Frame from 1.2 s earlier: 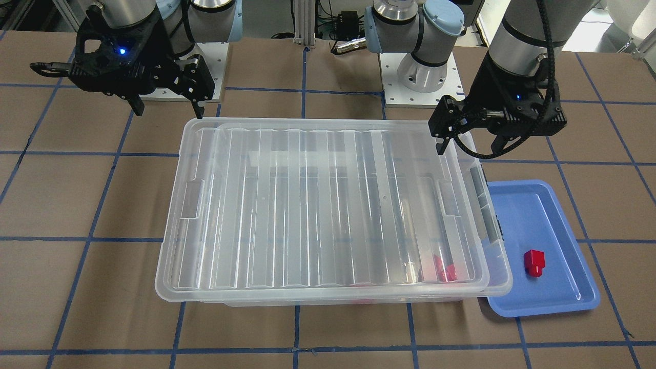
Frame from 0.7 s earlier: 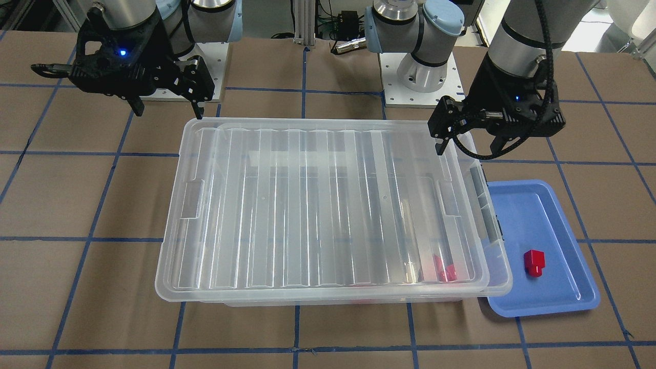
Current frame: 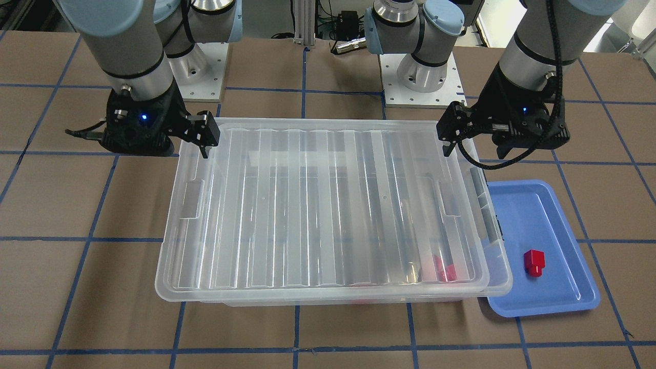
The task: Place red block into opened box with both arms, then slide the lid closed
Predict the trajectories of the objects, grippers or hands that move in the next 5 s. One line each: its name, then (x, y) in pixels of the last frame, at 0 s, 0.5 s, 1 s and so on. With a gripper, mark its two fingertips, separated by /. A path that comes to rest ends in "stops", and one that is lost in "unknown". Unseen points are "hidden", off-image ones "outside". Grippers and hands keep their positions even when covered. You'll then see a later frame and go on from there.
clear plastic lid: (322, 204) (303, 204) (284, 204) (265, 204) (255, 204) (245, 203) (239, 203) stops
red block: (534, 262) (534, 262) (534, 262) (534, 262) (539, 262) (544, 262) (548, 245) (534, 216) (486, 207) (449, 202) (430, 206)
robot's left gripper: (497, 155)/(448, 153) (545, 182)/(500, 178) (568, 221)/(528, 213) (568, 248)/(531, 237) (557, 260)/(523, 249) (542, 259)/(522, 253) (563, 245)/(549, 241) (528, 200)/(511, 197) (467, 190)/(451, 188) (443, 198)/(429, 196) (432, 199)/(419, 198)
robot's right gripper: (204, 153)/(155, 149) (197, 184)/(151, 181) (172, 189)/(126, 186) (130, 190)/(82, 185) (109, 187)/(61, 182) (99, 184)/(50, 180) (116, 170)/(61, 169) (183, 128)/(127, 127) (189, 125)/(134, 124) stops

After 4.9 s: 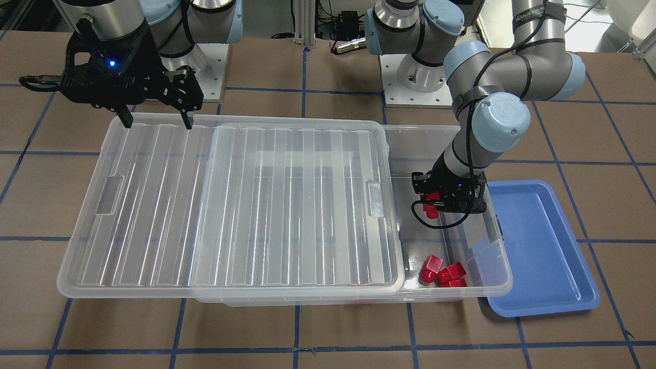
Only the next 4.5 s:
clear plastic lid: (239, 203) (239, 203) (239, 203) (239, 203) (239, 203) (239, 203) (244, 203) (274, 205) (319, 204) (327, 204)
red block: (433, 204) (424, 212) (418, 217) stops
robot's left gripper: (434, 198)/(421, 197) (427, 207)/(414, 207) (447, 212)/(413, 211) (478, 177)/(433, 175) (485, 145)/(434, 141) stops
robot's right gripper: (188, 125)/(133, 124) (189, 125)/(134, 124) (188, 126)/(133, 124) (148, 132)/(92, 127) (77, 133)/(23, 127) (76, 153)/(30, 148) (95, 164)/(51, 161) (127, 174)/(83, 175) (171, 172)/(126, 177) (177, 171)/(131, 176)

